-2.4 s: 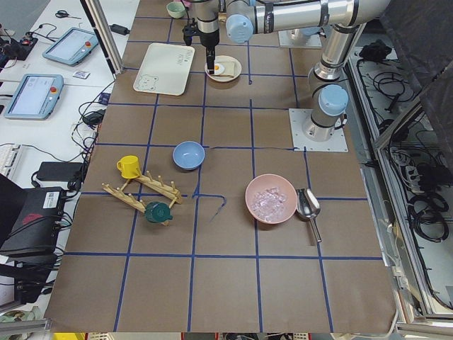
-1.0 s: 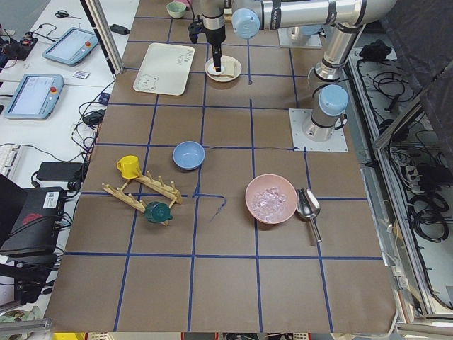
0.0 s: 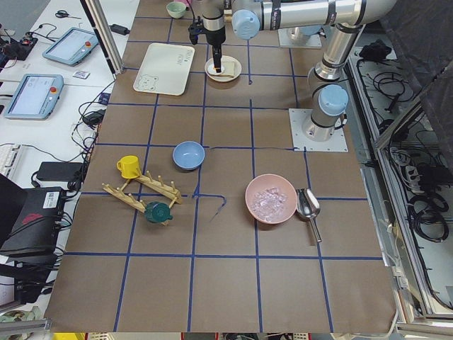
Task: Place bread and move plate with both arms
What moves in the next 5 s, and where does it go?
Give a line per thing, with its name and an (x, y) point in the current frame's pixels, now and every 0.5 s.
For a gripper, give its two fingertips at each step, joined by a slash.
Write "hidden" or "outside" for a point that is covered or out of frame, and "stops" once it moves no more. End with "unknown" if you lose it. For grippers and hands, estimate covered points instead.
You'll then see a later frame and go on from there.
robot's right gripper: outside outside outside outside (217, 1)/outside (221, 10)/(223, 1) (223, 15)/(223, 7) (225, 16)/(225, 10) (225, 14)/(225, 13) (223, 10)/(223, 9) (221, 3)/(221, 3)

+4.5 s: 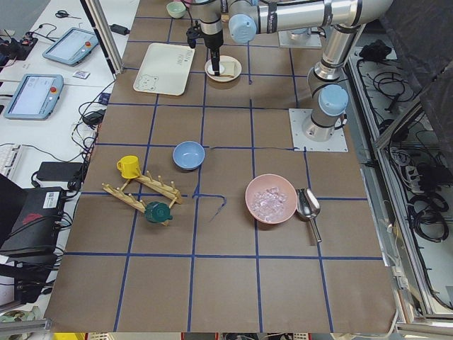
robot's right gripper: (224, 10)/(224, 10) (221, 4)/(222, 3) (219, 3)/(219, 2) (222, 29)/(222, 28) (222, 52)/(222, 52) (224, 60)/(224, 60) (226, 59)/(226, 59) (227, 59)/(227, 59) (227, 61)/(227, 59) (221, 61)/(222, 52) (209, 32)/(210, 22)

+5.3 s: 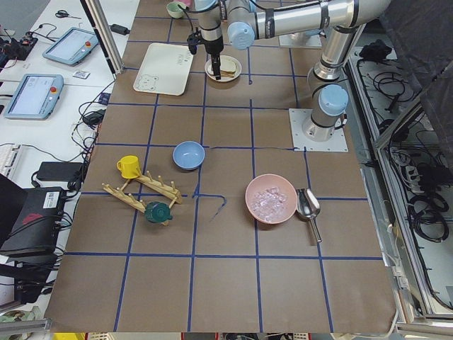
round cream plate: (223, 69) (223, 69) (223, 69) (223, 69) (223, 69) (223, 69) (222, 68) (217, 63) (212, 59) (203, 56) (189, 56)
pale bread slice: (225, 69) (225, 69) (225, 69) (225, 69) hidden hidden hidden hidden hidden (202, 56) (190, 56)
fried egg: (217, 69) hidden hidden hidden hidden hidden hidden hidden hidden (201, 57) hidden
brown-crusted bread slice: (224, 65) (224, 65) (224, 65) (224, 65) hidden hidden hidden hidden hidden (202, 52) (190, 52)
robot's left gripper: (219, 80)/(218, 66) (216, 85)/(215, 70) (219, 85)/(216, 71) (222, 84)/(218, 71) (221, 87)/(219, 77) (222, 87)/(222, 78) (223, 84)/(223, 81) (219, 78)/(219, 77) (212, 72)/(212, 71) (204, 70)/(204, 70) (186, 70)/(186, 69)
robot's right gripper: (209, 4)/outside outside outside outside stops

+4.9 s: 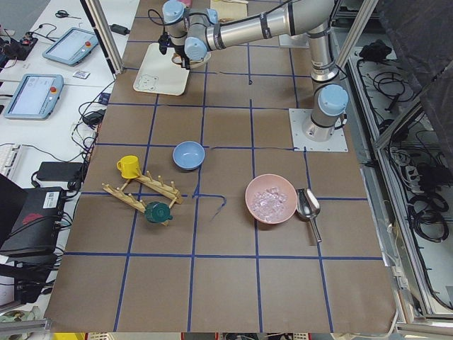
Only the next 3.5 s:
round cream plate: (191, 56) (180, 58) (169, 59) (163, 61) stops
pale bread slice: (190, 56) hidden hidden hidden hidden (163, 64) stops
brown-crusted bread slice: (190, 52) hidden hidden hidden hidden (161, 57) stops
robot's left gripper: (190, 70)/(190, 70) (173, 71)/(173, 70) (160, 70)/(160, 69) (162, 75)/(162, 74) (161, 76)/(161, 70) (161, 79)/(160, 62) (172, 72)/(171, 56) (186, 65)/(184, 49)

